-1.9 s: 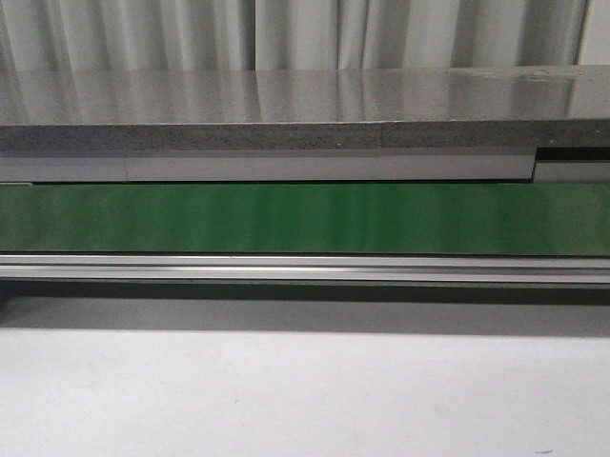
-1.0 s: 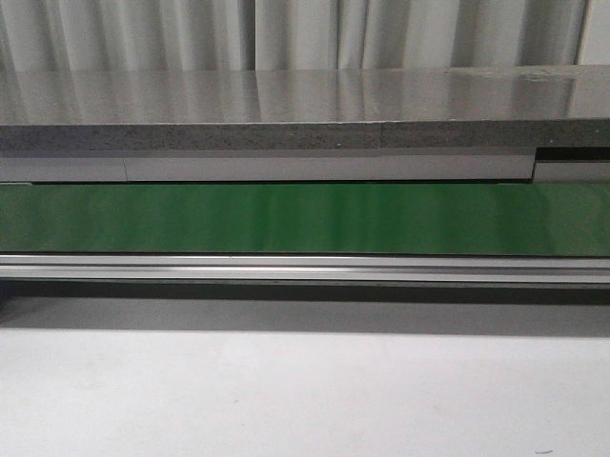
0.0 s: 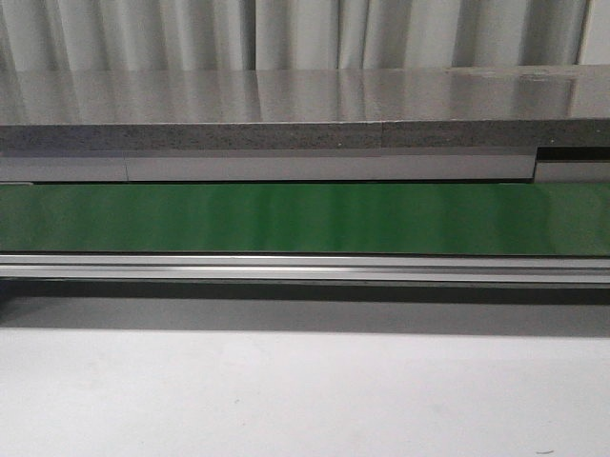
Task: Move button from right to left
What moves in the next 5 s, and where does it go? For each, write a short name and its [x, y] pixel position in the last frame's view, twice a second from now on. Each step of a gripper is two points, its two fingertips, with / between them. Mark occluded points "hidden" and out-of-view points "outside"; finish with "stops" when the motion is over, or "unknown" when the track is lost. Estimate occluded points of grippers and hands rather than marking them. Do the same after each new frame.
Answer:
black push button with yellow cap: hidden hidden hidden hidden hidden hidden hidden hidden hidden [604, 199] [566, 202]

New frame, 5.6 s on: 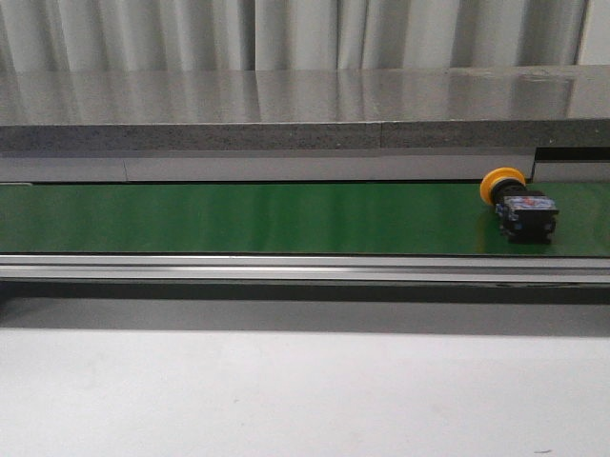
black push button with yellow cap: [520, 205] [478, 205] [433, 205] [388, 205] [343, 205] [301, 205] [259, 206] [218, 206] [191, 206] [142, 153] hidden
black robot gripper: outside outside outside outside outside outside outside [131, 207]/[235, 205] [142, 214]/[211, 215] [110, 166]/[161, 169] outside

